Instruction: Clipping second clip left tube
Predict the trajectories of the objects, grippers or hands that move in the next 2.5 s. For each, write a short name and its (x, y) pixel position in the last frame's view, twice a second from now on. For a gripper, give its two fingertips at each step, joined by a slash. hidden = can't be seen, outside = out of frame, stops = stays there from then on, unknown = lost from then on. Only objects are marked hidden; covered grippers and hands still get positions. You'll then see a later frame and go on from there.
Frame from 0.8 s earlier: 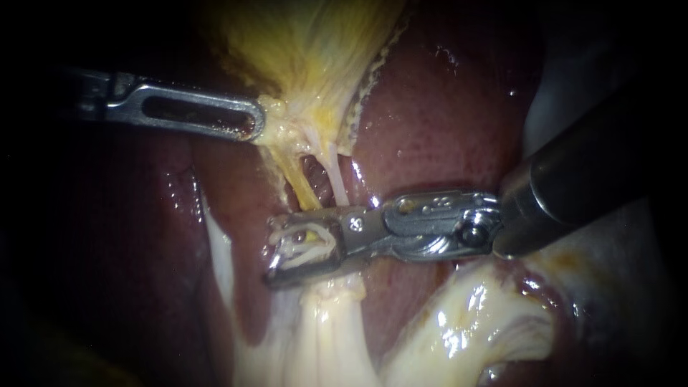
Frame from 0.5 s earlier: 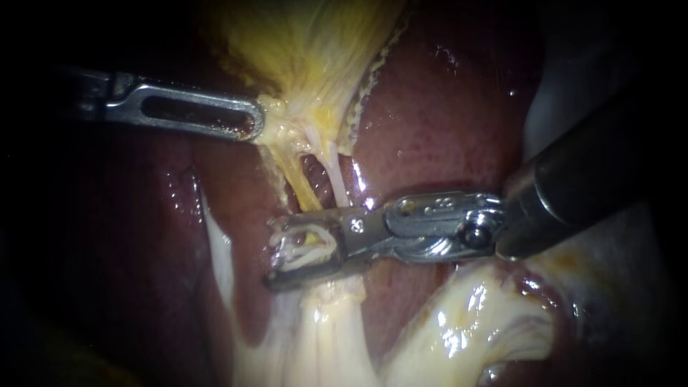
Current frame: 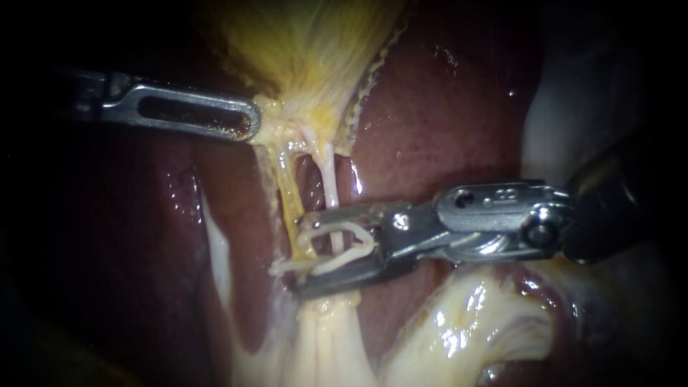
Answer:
white surgical clip: (337, 245) (353, 232) (340, 224) (325, 230) (308, 246) (292, 261)
right gripper: (301, 224)/(295, 292) (317, 211)/(310, 274) (307, 200)/(298, 260) (292, 209)/(284, 262) (272, 230)/(268, 274) (253, 252)/(252, 286)

